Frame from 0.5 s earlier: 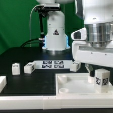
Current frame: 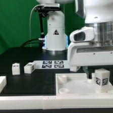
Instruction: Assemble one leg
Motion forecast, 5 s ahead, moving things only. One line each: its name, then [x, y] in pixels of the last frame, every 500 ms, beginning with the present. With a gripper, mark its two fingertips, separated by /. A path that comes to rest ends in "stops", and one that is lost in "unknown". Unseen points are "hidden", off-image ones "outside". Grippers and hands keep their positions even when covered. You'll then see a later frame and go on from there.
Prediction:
white table leg with markers: [102, 81] [102, 81] [102, 81] [101, 81] [101, 81] [102, 81] [102, 81] [102, 81] [101, 81] [101, 81] [96, 81]
white square tabletop: [84, 86] [84, 86] [84, 86] [84, 86] [84, 86] [84, 86] [84, 86] [84, 86] [84, 86] [83, 86] [79, 85]
gripper: [92, 78]/outside [93, 79]/[112, 75] [97, 78]/[107, 76] [97, 78]/[107, 78] [98, 76]/[106, 78] [101, 76]/[104, 79] [97, 75]/[109, 81] [92, 76]/[112, 80] [90, 78]/[112, 78] [93, 79]/[108, 78] [96, 78]/[106, 78]

